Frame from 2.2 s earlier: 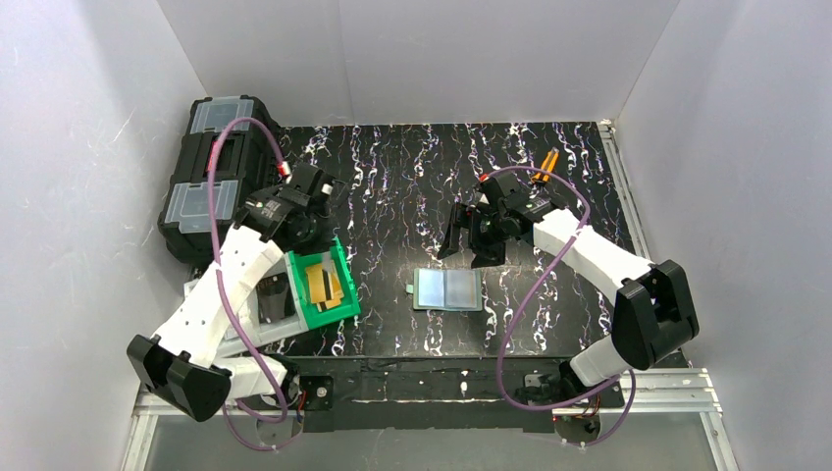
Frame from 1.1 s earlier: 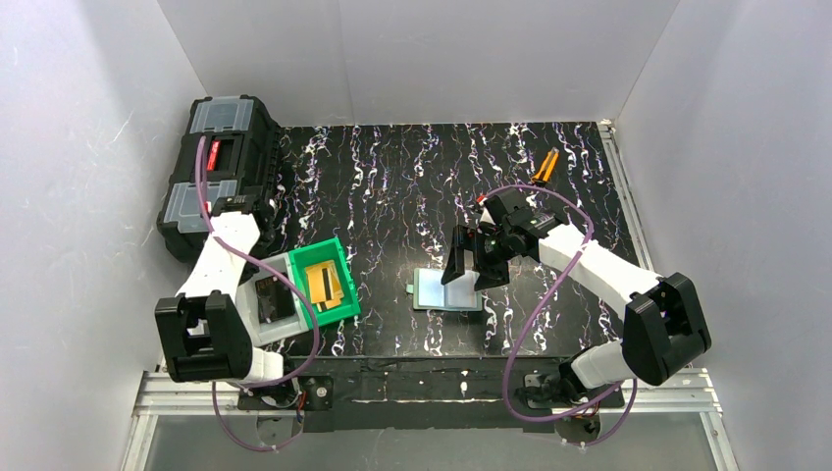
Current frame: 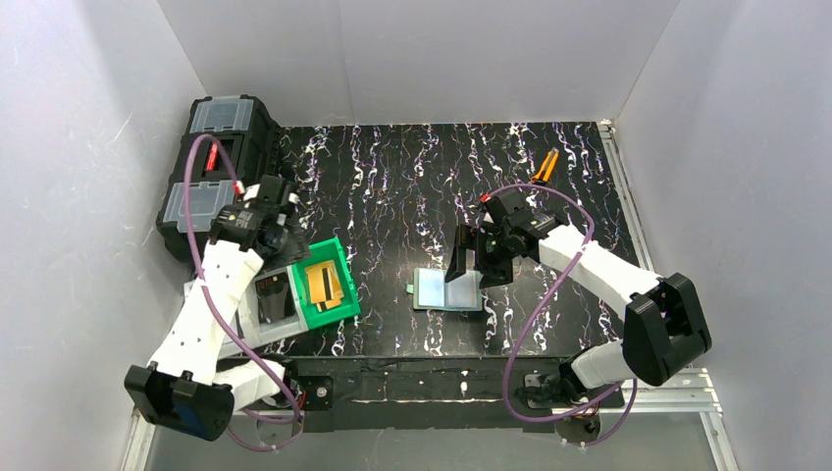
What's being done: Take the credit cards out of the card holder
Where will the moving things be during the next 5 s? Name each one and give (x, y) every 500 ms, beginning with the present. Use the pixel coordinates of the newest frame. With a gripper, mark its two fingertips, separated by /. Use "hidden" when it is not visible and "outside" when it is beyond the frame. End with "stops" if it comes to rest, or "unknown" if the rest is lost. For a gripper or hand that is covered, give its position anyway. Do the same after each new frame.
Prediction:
robot's left gripper: (262, 270)/(291, 261) (365, 259)/(393, 259) (435, 275)/(454, 279) (456, 287)/(470, 293) (458, 289)/(469, 294) (461, 291)/(461, 291) (448, 289)/(448, 289) (447, 288)/(447, 288) (446, 287)/(446, 287) (437, 290)/(437, 290) (435, 290)/(435, 290)
robot's right gripper: (447, 278)/(479, 285) (454, 277)/(487, 287) (483, 276)/(512, 294) (496, 273)/(523, 295) (495, 274)/(520, 296) (494, 275)/(520, 296) (475, 282)/(491, 293) (458, 283)/(468, 289) (454, 290)/(463, 295) (451, 291)/(461, 296) (448, 287)/(458, 292)

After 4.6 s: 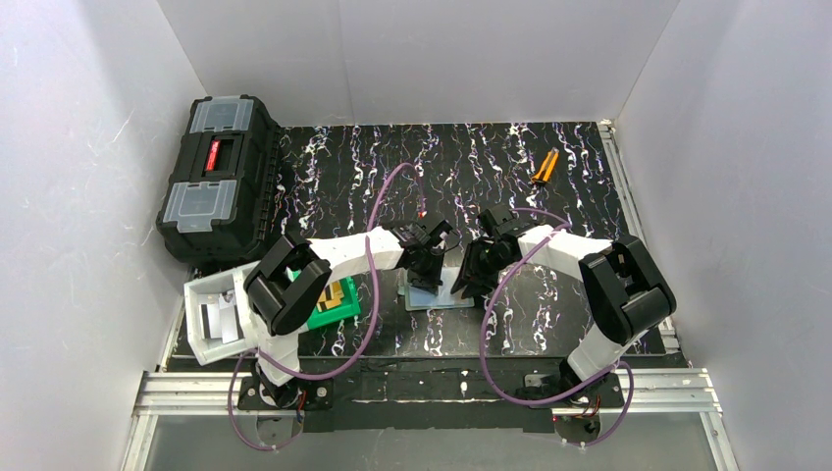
robot's left gripper: (437, 290)/(437, 290) (435, 290)/(435, 290) (434, 289)/(434, 289) (423, 282)/(424, 282) (402, 274)/(403, 274) (394, 274)/(395, 274) (406, 272)/(408, 272) (433, 274)/(437, 274) (433, 281)/(436, 281) stops
robot's right gripper: (452, 291)/(462, 296) (448, 287)/(458, 292) (451, 289)/(453, 290) (446, 282)/(453, 286) (424, 273)/(438, 278) (403, 278)/(424, 286) (409, 267)/(432, 275) (453, 280)/(469, 285) (459, 287)/(464, 288) (457, 291)/(460, 292) (453, 293)/(456, 294)

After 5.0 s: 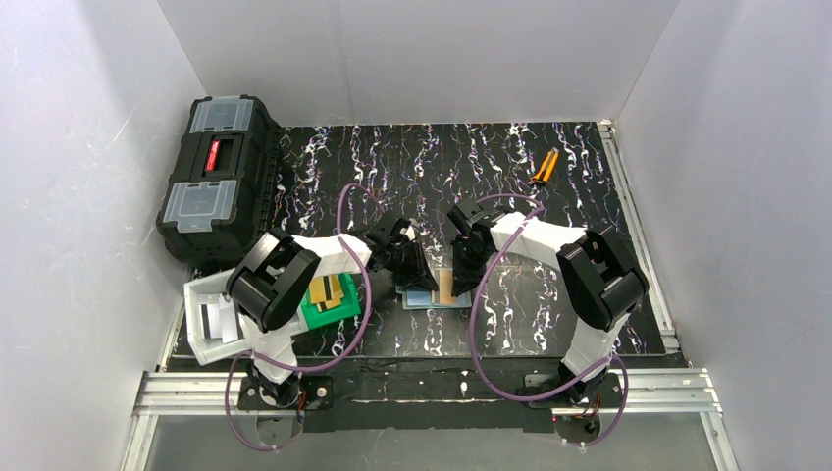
gold card with black stripe: (446, 286) (443, 286) (440, 286) stops
robot's left gripper: (435, 286)/(436, 286) (432, 286)/(433, 286) (426, 286)/(427, 285) (425, 283)/(427, 282) (425, 280)/(426, 280) (429, 279)/(429, 278) (424, 279)/(424, 279) (414, 277)/(414, 277) (418, 277)/(420, 276) (420, 282)/(424, 280) (425, 285)/(425, 285)

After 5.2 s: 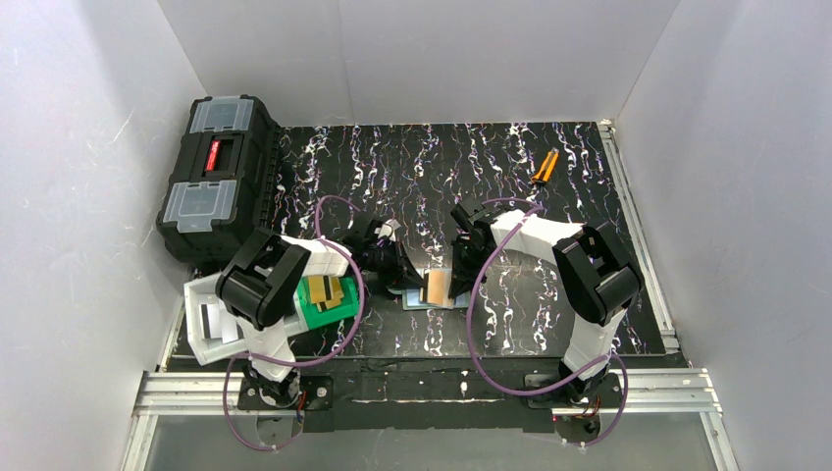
gold card with black stripe: (435, 288) (408, 284) (378, 264) (343, 277) (329, 284) stops
robot's left gripper: (424, 284)/(424, 284) (402, 279)/(402, 279) (376, 254)/(376, 254) (321, 268)/(321, 268) (318, 279)/(318, 279) (314, 272)/(333, 272) (346, 260)/(364, 258) (392, 271)/(401, 270) (400, 290)/(400, 290) stops
robot's right gripper: (449, 296)/(452, 297) (448, 295)/(453, 296) (444, 288)/(464, 292) (435, 260)/(469, 266) (436, 253)/(471, 259) (436, 255)/(471, 262) (443, 276)/(457, 279) (445, 282)/(453, 284) (438, 285)/(446, 286) (432, 286)/(439, 288) (422, 289)/(429, 291)

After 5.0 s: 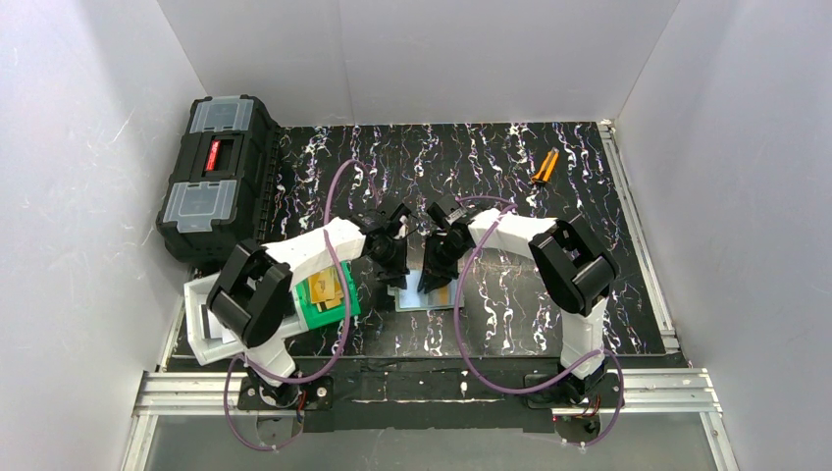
robot's left gripper: (407, 286)/(407, 286) (423, 295)/(423, 295) (423, 298)/(423, 298) (424, 298)/(424, 298) (420, 297)/(420, 297) (404, 282)/(405, 282) (421, 290)/(426, 290) stops
robot's right gripper: (419, 288)/(426, 291) (420, 289)/(425, 291) (420, 283)/(430, 287) (436, 281)/(450, 285) (436, 282)/(443, 284) (425, 274)/(432, 276) (438, 276)/(448, 279) (440, 277)/(449, 281) (437, 277)/(447, 281) (435, 277)/(440, 280) (439, 281)/(439, 281)

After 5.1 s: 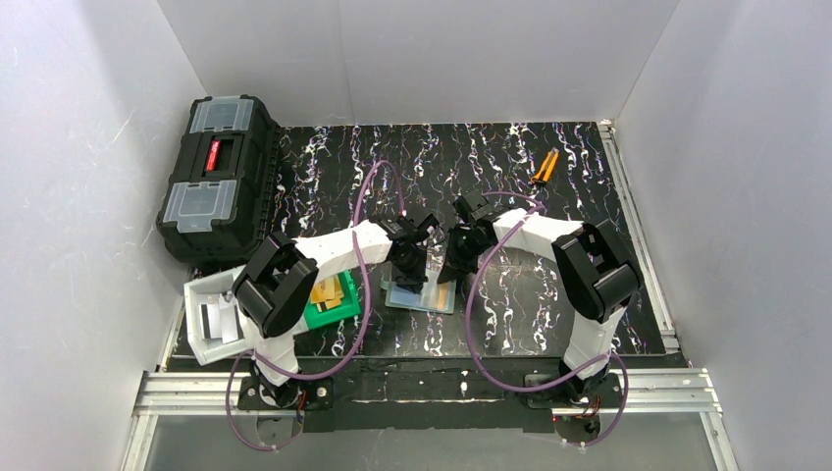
pale green card holder: (421, 290) (427, 289) (436, 290) (451, 293) stops
gold card with black stripe: (438, 291) (443, 291) (451, 292) (466, 292) stops
robot's left gripper: (419, 290)/(420, 290) (389, 279)/(390, 279) (404, 288)/(404, 288) (417, 296)/(417, 296) (413, 280)/(416, 280) (423, 274)/(427, 274) (450, 286)/(454, 285) (455, 289)/(459, 289) (455, 293)/(458, 293) stops
robot's right gripper: (439, 280)/(439, 280) (448, 277)/(448, 277) (447, 275)/(447, 275) (440, 273)/(440, 273) (427, 276)/(438, 281) (428, 259)/(450, 269) (469, 286)/(482, 291) (474, 292)/(481, 294) stops

